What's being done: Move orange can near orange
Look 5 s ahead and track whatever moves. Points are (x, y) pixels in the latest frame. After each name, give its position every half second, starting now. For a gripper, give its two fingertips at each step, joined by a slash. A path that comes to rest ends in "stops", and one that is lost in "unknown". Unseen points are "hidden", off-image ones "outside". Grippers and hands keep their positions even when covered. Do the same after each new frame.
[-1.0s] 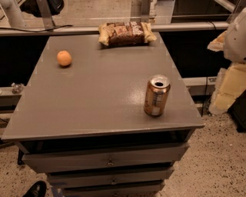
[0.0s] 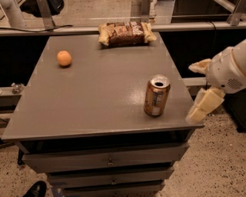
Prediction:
orange soda can: (157, 95) (157, 95) (157, 95) (157, 95) (157, 95) (157, 95) (156, 95) (156, 91) (157, 87) (146, 73) (130, 53)
robot gripper with yellow fingers: (189, 120)/(190, 68) (176, 118)/(180, 73) (162, 116)/(170, 78) (160, 113)/(167, 77) (156, 117)/(161, 78) (148, 112)/(154, 81) (146, 103)/(151, 85) (146, 98)/(151, 81) (147, 94)/(151, 77) (136, 79)/(141, 63) (120, 59)/(125, 45)

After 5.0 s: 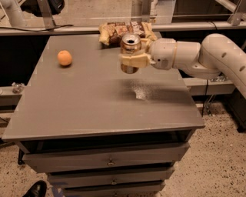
orange soda can: (130, 53) (115, 45) (103, 39) (94, 41) (88, 45) (85, 46) (82, 47) (82, 49) stops
robot gripper with yellow fingers: (120, 59)/(125, 45) (105, 50)/(110, 36) (95, 43)/(99, 30) (85, 45)/(90, 33) (79, 49)/(83, 37) (76, 50)/(81, 38) (73, 51)/(78, 40) (72, 52)/(78, 40) (71, 53)/(77, 40) (75, 61)/(84, 36) (89, 63)/(101, 35)

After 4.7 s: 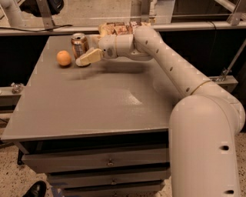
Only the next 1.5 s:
robot gripper with yellow fingers: (77, 63)/(88, 36) (95, 63)/(107, 34) (119, 62)/(131, 28) (137, 61)/(148, 23)

